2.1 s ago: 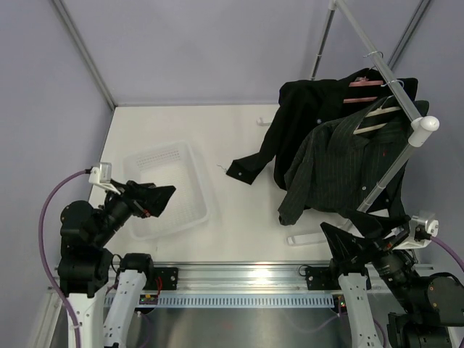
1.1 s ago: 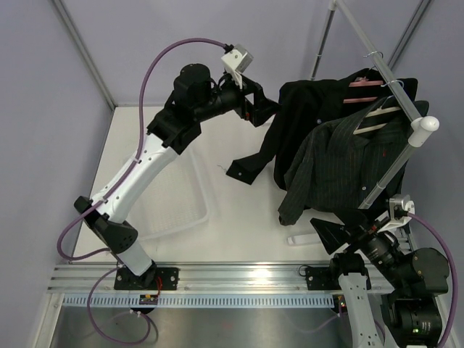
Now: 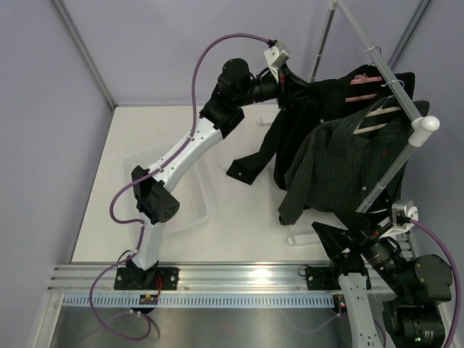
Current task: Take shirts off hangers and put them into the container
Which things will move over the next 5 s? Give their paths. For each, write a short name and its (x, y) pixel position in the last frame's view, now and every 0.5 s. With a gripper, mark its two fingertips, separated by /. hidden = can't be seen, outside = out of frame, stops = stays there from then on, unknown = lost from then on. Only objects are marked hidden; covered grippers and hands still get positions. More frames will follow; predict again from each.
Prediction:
black shirt: (326, 125) (333, 128) (339, 131) (290, 145) (237, 160) (227, 172) (233, 174) stops
pink hanger: (357, 88) (368, 92) (376, 97) (308, 109) (234, 122) (220, 138) (233, 143) (231, 144) (230, 146) (230, 148) (236, 146)
dark gray pinstriped shirt: (350, 165) (351, 164) (352, 162) (346, 164) (340, 166) stops
robot's left gripper: (315, 88)/(315, 90) (327, 87)/(327, 88) (335, 95)/(335, 96) (262, 109)/(263, 109) (202, 122)/(203, 123) (193, 144)/(195, 144) (211, 146)/(212, 146) (204, 144)/(205, 145) (200, 147)/(201, 148) stops
robot's right gripper: (316, 221)/(336, 209) (316, 221)/(336, 209) (316, 221)/(336, 208) (310, 211)/(328, 202) (302, 195)/(315, 190) (317, 217)/(331, 195) (284, 112)/(289, 103) (242, 118)/(251, 114) (235, 131)/(242, 127) (231, 129)/(239, 125) (234, 126)/(234, 126)

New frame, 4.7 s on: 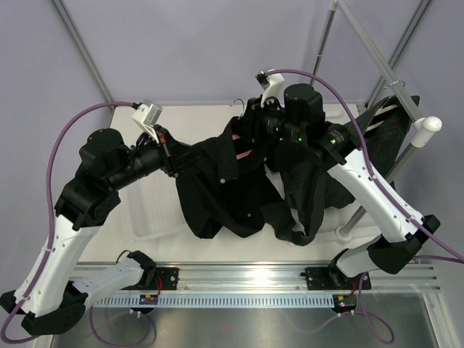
black shirt: (233, 175) (238, 175) (243, 168) (232, 165) (231, 164) (248, 171) (260, 177) (254, 178) (254, 178) (252, 178) (250, 176)
pink hanger: (230, 149) (240, 145) (253, 136) (266, 137) (279, 133) (290, 132) (289, 134) (267, 138) (256, 137) (245, 137) (236, 138)
robot's left gripper: (202, 150)/(203, 151) (195, 148)/(208, 155) (198, 169)/(199, 169) (175, 148)/(175, 148) (161, 142)/(161, 141) (190, 159)/(190, 159) (233, 137)/(244, 151) (237, 141)/(247, 158) (235, 160)/(235, 160) (216, 153)/(217, 153) (210, 155)/(210, 155)
robot's right gripper: (231, 128)/(236, 126) (237, 127)/(237, 127) (255, 113)/(255, 113) (269, 123)/(269, 123) (282, 114)/(282, 114) (300, 103)/(300, 103) (290, 114)/(290, 114) (268, 117)/(268, 117) (269, 117)/(269, 117) (252, 153)/(275, 141) (241, 152)/(257, 144)

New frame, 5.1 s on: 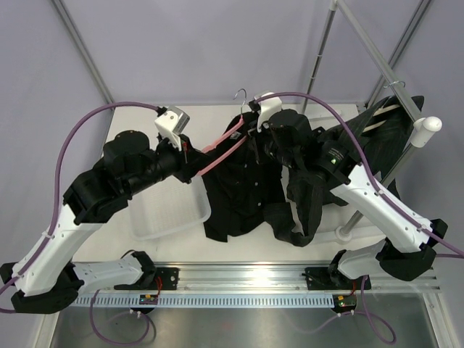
black shirt: (250, 175) (250, 174) (254, 168) (257, 183) stops
pink hanger: (236, 138) (227, 147) (211, 155) (210, 130) (285, 100) (332, 110) (372, 102) (388, 89) (393, 81) (371, 86) (357, 86)
robot's left gripper: (209, 156)/(210, 157) (196, 170)/(197, 170) (176, 182)/(176, 182) (176, 162)/(177, 162) (260, 114)/(260, 114) (299, 119)/(300, 120) (328, 113)/(329, 114) (340, 105)/(340, 105) (340, 97)/(341, 97) (323, 101)/(324, 101) (293, 103)/(311, 113)
robot's right gripper: (249, 144)/(250, 143) (265, 126)/(265, 126) (294, 107)/(294, 107) (257, 157)/(268, 152) (247, 230)/(271, 214) (252, 246)/(278, 232) (251, 253)/(277, 240) (246, 258)/(272, 244) stops

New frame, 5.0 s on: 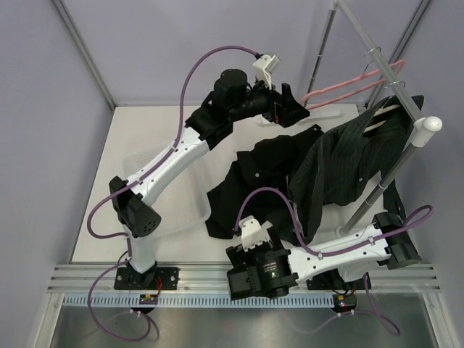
black shirt: (259, 183) (259, 183) (260, 183) (260, 183) (260, 183) (259, 184) (257, 187) (246, 168) (220, 111) (190, 100) (133, 100)
robot's left gripper: (290, 102)/(309, 112) (216, 109)/(243, 116) (221, 164)/(244, 167) (227, 161)/(248, 166) (223, 163)/(245, 167) (222, 168)/(243, 174) (228, 184)/(249, 190) (245, 191)/(245, 191) (232, 133)/(233, 133) (157, 80)/(158, 80) (128, 79)/(129, 80)
robot's right gripper: (243, 257)/(270, 244) (239, 269)/(268, 259) (267, 212)/(294, 203) (300, 195)/(325, 177) (264, 161)/(297, 153) (256, 125)/(291, 114) (273, 132)/(307, 119) (262, 146)/(293, 132) (266, 147)/(298, 135) (258, 152)/(289, 139) (253, 156)/(283, 143)

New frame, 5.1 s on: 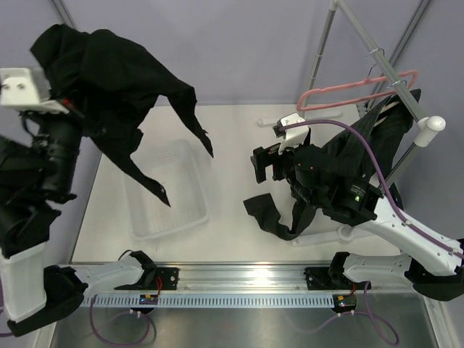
black shirt: (110, 91) (102, 122) (150, 142) (168, 129) (154, 152) (135, 167) (118, 182) (153, 188) (171, 187) (176, 186) (178, 186)
white plastic basket: (165, 190) (165, 190) (165, 190) (165, 190) (165, 190) (165, 190) (165, 190) (166, 190) (171, 188) (177, 186) (178, 185)
robot's left gripper: (92, 84)/(92, 84) (63, 107)/(64, 107) (157, 124)/(158, 124) (142, 92)/(142, 92) (133, 136)/(134, 136) (109, 149)/(110, 149) (101, 169)/(101, 169) (155, 167)/(155, 167) (157, 184)/(157, 183) (167, 188)/(180, 177) (170, 133)/(186, 130)
robot's right gripper: (252, 157)/(282, 144) (248, 160)/(277, 146) (247, 162)/(275, 148) (248, 163)/(276, 149) (247, 164)/(275, 150) (243, 167)/(270, 152) (241, 168)/(268, 153) (240, 168)/(267, 153) (242, 167)/(269, 151) (238, 178)/(263, 162) (234, 227)/(256, 209)

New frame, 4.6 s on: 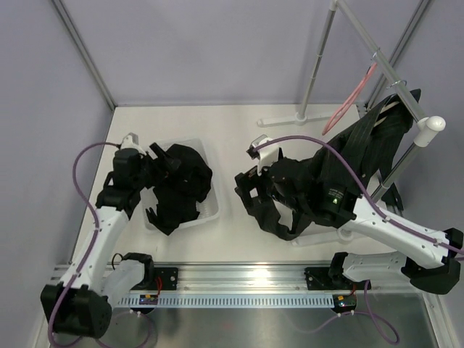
pink hanger: (355, 96) (355, 96) (356, 97) (356, 96) (359, 94) (362, 91) (363, 90) (361, 91) (359, 91) (357, 90) (362, 91)
dark gray pinstriped shirt: (348, 165) (348, 164) (348, 163) (348, 163) (348, 163) (349, 163) (357, 162) (351, 161) (345, 160) (314, 164) (267, 173)
cream hanger: (379, 116) (379, 116) (379, 116) (379, 116) (379, 116) (382, 117) (393, 122) (376, 122) (359, 121) (315, 125) (243, 137)
robot's left gripper: (162, 173)/(178, 161) (203, 123)/(221, 126) (284, 110)/(302, 128) (320, 148)/(329, 178) (330, 137)/(344, 164) (341, 135)/(346, 145) (345, 138)/(346, 139) (355, 128)/(356, 129) (338, 129)/(339, 129) (279, 135)/(279, 135) (214, 153)/(214, 154)
robot's right gripper: (236, 189)/(260, 172) (237, 235)/(258, 217) (231, 243)/(253, 228) (228, 244)/(250, 230) (231, 246)/(252, 232) (232, 246)/(253, 232) (233, 245)/(255, 231) (231, 246)/(253, 232) (231, 247)/(253, 232) (227, 263)/(242, 243) (215, 262)/(231, 237)

